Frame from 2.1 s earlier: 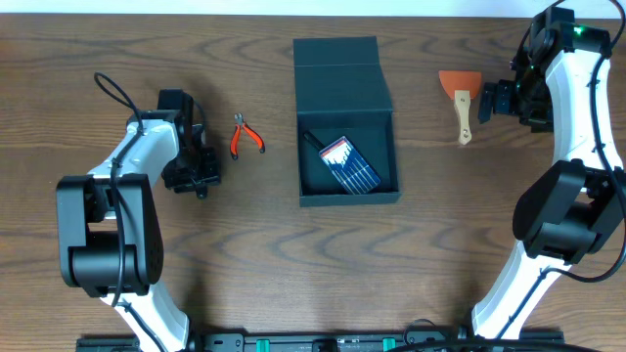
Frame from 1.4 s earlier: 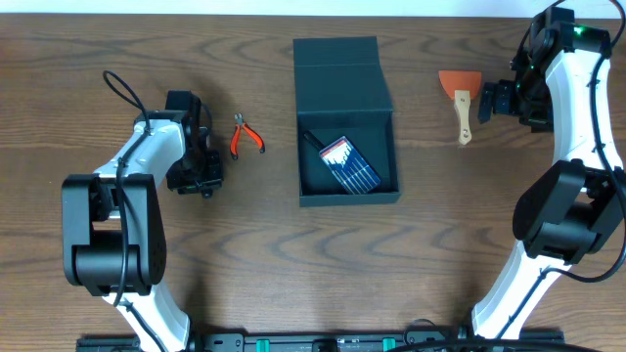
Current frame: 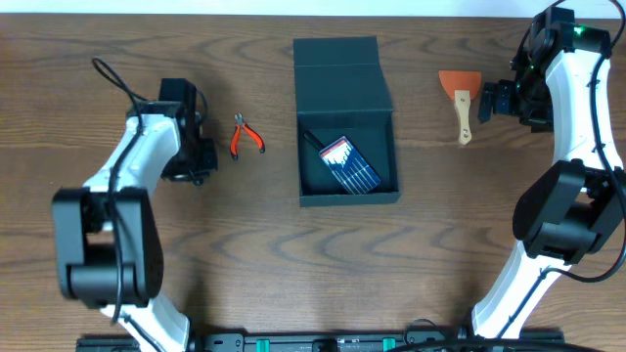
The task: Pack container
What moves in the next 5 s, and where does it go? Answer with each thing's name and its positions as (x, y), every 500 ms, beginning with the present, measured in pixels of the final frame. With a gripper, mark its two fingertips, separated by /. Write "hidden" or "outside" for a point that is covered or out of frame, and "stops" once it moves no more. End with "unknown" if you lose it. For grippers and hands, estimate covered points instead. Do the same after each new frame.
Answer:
black screwdriver with yellow band: (197, 159) hidden hidden hidden hidden hidden hidden hidden (306, 167) stops
robot's left gripper: (199, 169)/(205, 168) (194, 135)/(200, 133) (286, 136)/(292, 138) (327, 151)/(333, 153) (326, 175)/(332, 176) (325, 174)/(331, 175) (322, 174)/(333, 175) (325, 163)/(340, 165) (261, 111)/(287, 109) (199, 113)/(233, 106) (210, 140)/(245, 142)

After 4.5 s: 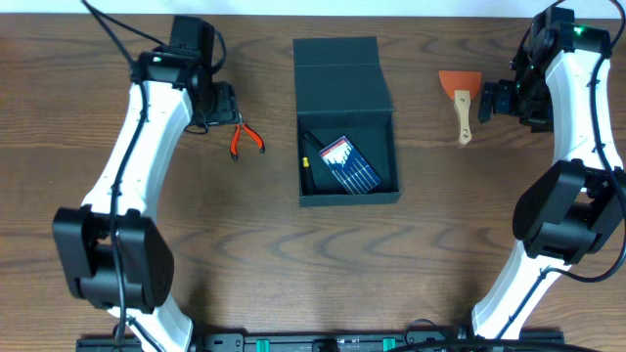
red-handled pliers: (246, 137) (246, 137) (246, 137) (246, 137) (246, 137) (246, 137) (246, 137) (244, 136) (243, 135) (263, 128) (311, 116)
robot's left gripper: (199, 113)/(233, 106) (210, 140)/(245, 142) (217, 129)/(251, 134) (217, 127)/(251, 132) (219, 138)/(252, 142) (219, 134)/(252, 138) (220, 136)/(252, 139) (230, 137)/(242, 138) (236, 137)/(237, 138) (231, 101)/(232, 101) (304, 101)/(305, 102)

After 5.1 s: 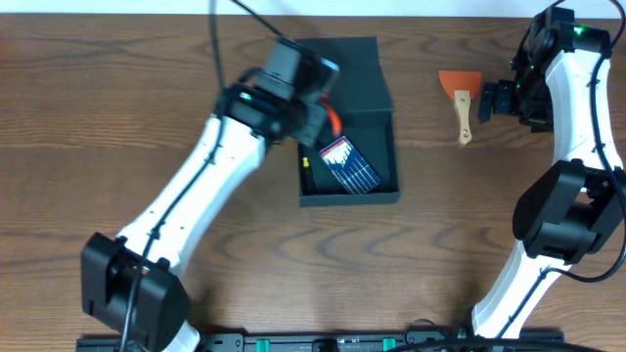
red-handled pliers: (321, 113) (353, 148) (343, 166) stops
robot's left gripper: (324, 107)/(325, 107) (352, 139)/(352, 140) (343, 163)/(344, 164) (331, 153)/(358, 172) (341, 114)/(374, 136) (202, 71)/(251, 77) (137, 88)/(194, 78) stops
robot's right gripper: (483, 119)/(532, 128) (483, 119)/(532, 128) (483, 119)/(532, 128) (483, 119)/(532, 128) (483, 119)/(532, 128) (483, 119)/(532, 128) (482, 113)/(519, 121) (458, 99)/(489, 100) (436, 129)/(470, 128) (438, 122)/(473, 122) (456, 123)/(482, 125)

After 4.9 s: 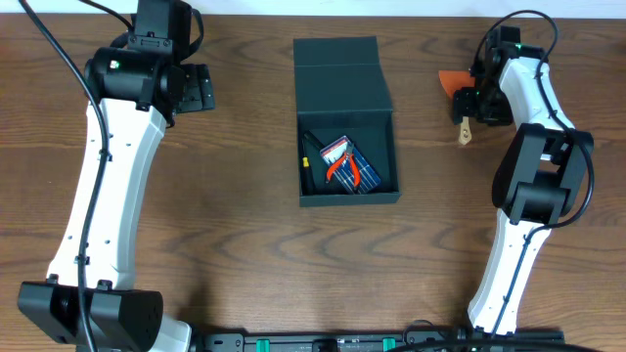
orange scraper with wooden handle: (461, 105) (463, 105) (468, 105) (452, 100) (429, 94) (406, 88) (384, 113) (363, 138) (353, 149) stops
robot's right gripper: (454, 123)/(485, 125) (460, 126)/(471, 127) (464, 126)/(467, 126) (468, 100)/(472, 100) (470, 87)/(475, 86) (420, 114)/(424, 112) (378, 132)/(382, 130) (376, 159)/(379, 156) (375, 177)/(378, 175) (372, 173)/(375, 170) (369, 171)/(372, 168)

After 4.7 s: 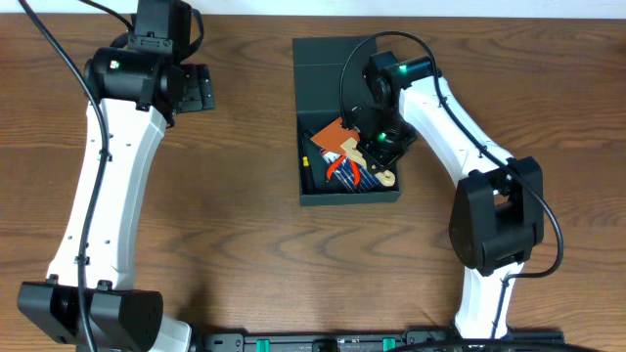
robot's right gripper: (371, 172)/(374, 170) (368, 174)/(374, 168) (366, 175)/(376, 167) (364, 176)/(376, 166) (366, 172)/(373, 166) (369, 169)/(379, 160) (365, 168)/(380, 156) (366, 163)/(376, 154) (365, 160)/(376, 151) (361, 159)/(379, 146) (349, 121)/(367, 109)

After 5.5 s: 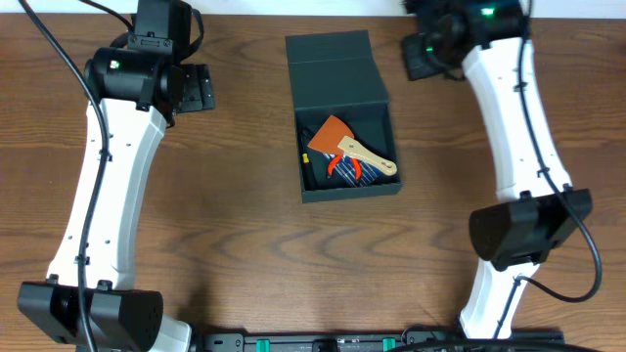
robot's left gripper: (139, 88)/(196, 78) (168, 65)/(195, 61) (263, 51)/(263, 51) (275, 81)/(276, 81) (264, 83)/(265, 82) (272, 92)/(272, 91) (277, 90)/(277, 89) (288, 98)/(289, 98) (292, 103)/(293, 102) (297, 105)/(298, 105) (306, 89)/(306, 89)
robot's right gripper: (424, 60)/(424, 60) (460, 67)/(460, 67) (453, 65)/(453, 65) (426, 99)/(426, 99) (421, 103)/(421, 103) (413, 99)/(413, 99) (399, 112)/(399, 112) (390, 103)/(390, 103) stops

